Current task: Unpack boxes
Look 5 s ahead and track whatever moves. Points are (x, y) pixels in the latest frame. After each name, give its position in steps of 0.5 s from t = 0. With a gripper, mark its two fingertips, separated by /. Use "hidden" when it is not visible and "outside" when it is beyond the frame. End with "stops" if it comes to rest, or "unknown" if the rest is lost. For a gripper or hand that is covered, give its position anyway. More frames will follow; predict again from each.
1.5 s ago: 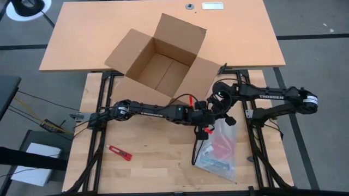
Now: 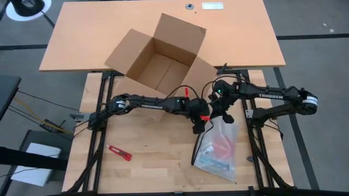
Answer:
clear zip bag with pink and blue items: (216, 146) (216, 146) (216, 146) (215, 146) (214, 145) (215, 145) (215, 144) (213, 139) (213, 138) (210, 137) (208, 138)
robot's left gripper: (205, 116)/(206, 123) (207, 116)/(208, 120) (206, 118)/(206, 118) (204, 127)/(204, 127) (206, 119)/(206, 120) (209, 119)/(209, 119) (209, 118)/(209, 118) (204, 115)/(204, 115) (207, 118)/(207, 118) (210, 107)/(210, 107) (202, 117)/(202, 118)
robot's right gripper: (210, 119)/(210, 119) (210, 118)/(210, 118) (209, 118)/(209, 118) (209, 111)/(209, 111) (211, 116)/(209, 113) (214, 122)/(210, 117) (212, 117)/(212, 117) (210, 111)/(210, 111) (211, 112)/(211, 112) (209, 113)/(209, 113) (207, 109)/(207, 109)

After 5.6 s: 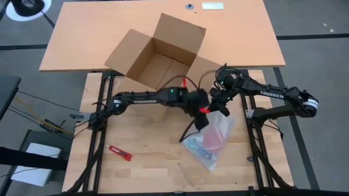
clear zip bag with pink and blue items: (208, 138) (208, 138) (208, 136) (207, 136) (207, 136) (208, 136) (206, 144) (194, 150) (183, 143) (182, 145) (183, 147)
robot's left gripper: (205, 115)/(206, 119) (198, 106)/(200, 111) (196, 110)/(199, 115) (192, 135)/(196, 139) (179, 137)/(183, 141) (185, 139)/(188, 142) (179, 163)/(180, 163) (164, 160)/(164, 160) (143, 135)/(143, 136) (147, 138)/(147, 138) (155, 137)/(158, 141)
robot's right gripper: (206, 112)/(206, 112) (203, 109)/(203, 109) (202, 109)/(202, 109) (202, 108)/(202, 108) (202, 109)/(202, 108) (203, 109)/(203, 109) (204, 115)/(204, 115) (202, 122)/(202, 122) (191, 110)/(191, 110) (196, 124)/(196, 124) (196, 124)/(196, 124)

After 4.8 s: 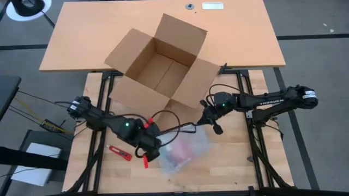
clear zip bag with pink and blue items: (182, 146) (184, 147) (187, 148) (188, 148) (187, 146) (186, 142) (186, 141) (187, 139) (187, 136) (188, 134) (191, 135)
robot's left gripper: (149, 141)/(151, 144) (177, 121)/(179, 125) (189, 118)/(191, 123) (192, 121)/(192, 124) (188, 120)/(188, 121) (188, 114)/(188, 115) (187, 117)/(187, 117) (184, 116)/(184, 116) (187, 101)/(187, 101) (180, 111)/(180, 111) (186, 116)/(186, 117)
robot's right gripper: (196, 125)/(196, 125) (195, 123)/(195, 123) (195, 122)/(195, 122) (195, 122)/(195, 122) (193, 120)/(193, 120) (192, 120)/(192, 120) (193, 120)/(193, 120) (190, 113)/(190, 113) (191, 116)/(191, 116) (190, 109)/(190, 109) (192, 114)/(191, 113)

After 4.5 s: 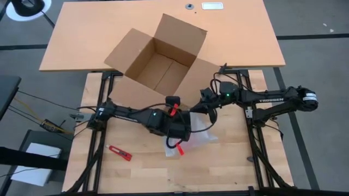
clear zip bag with pink and blue items: (188, 134) (191, 135) (195, 135) (199, 136) (200, 133) (206, 127) (208, 136) (203, 143) (201, 146) stops
robot's left gripper: (180, 111)/(180, 111) (186, 116)/(186, 117) (190, 114)/(190, 115) (198, 111)/(198, 111) (193, 114)/(193, 114) (191, 114)/(191, 115) (195, 116)/(196, 117) (195, 125)/(195, 125) (198, 124)/(198, 125) stops
robot's right gripper: (190, 109)/(190, 109) (192, 114)/(191, 113) (199, 119)/(196, 114) (199, 117)/(197, 113) (197, 112)/(197, 112) (198, 108)/(198, 108) (197, 120)/(197, 120) (210, 127)/(208, 122) (207, 127)/(205, 123) (202, 125)/(200, 120) (203, 124)/(201, 120)

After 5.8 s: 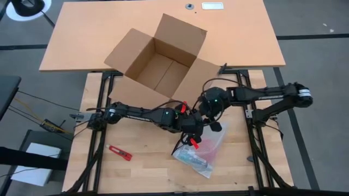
robot's left gripper: (195, 122)/(196, 123) (194, 121)/(196, 124) (186, 124)/(189, 129) (189, 119)/(192, 124) (191, 119)/(193, 122) (190, 121)/(190, 121) (191, 128)/(191, 128) (189, 128)/(190, 128) (190, 129)/(190, 129) (190, 129)/(190, 129) (193, 128)/(193, 129)
robot's right gripper: (197, 125)/(195, 120) (196, 124)/(196, 123) (194, 122)/(194, 122) (195, 122)/(194, 122) (195, 122)/(194, 122) (194, 122)/(194, 122) (194, 122)/(193, 119) (201, 118)/(199, 112) (195, 123)/(192, 118) (193, 122)/(191, 120) (191, 122)/(191, 121)

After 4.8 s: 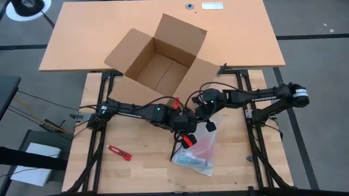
clear zip bag with pink and blue items: (196, 144) (198, 141) (200, 138) (201, 136) (201, 136) (201, 136) (202, 134) (197, 135) (194, 135) stops
robot's left gripper: (190, 129)/(190, 129) (189, 133)/(189, 133) (174, 140)/(174, 140) (187, 128)/(189, 130) (190, 113)/(195, 119) (193, 117)/(193, 117) (192, 126)/(192, 126) (180, 137)/(180, 137) (190, 130)/(190, 131) (195, 127)/(195, 127) (196, 126)/(196, 126)
robot's right gripper: (190, 122)/(190, 121) (193, 115)/(192, 115) (198, 113)/(198, 113) (199, 114)/(199, 114) (198, 114)/(198, 114) (198, 114)/(198, 114) (199, 113)/(199, 113) (201, 109)/(201, 109) (199, 107)/(198, 105) (199, 119)/(196, 113) (195, 124)/(192, 118)

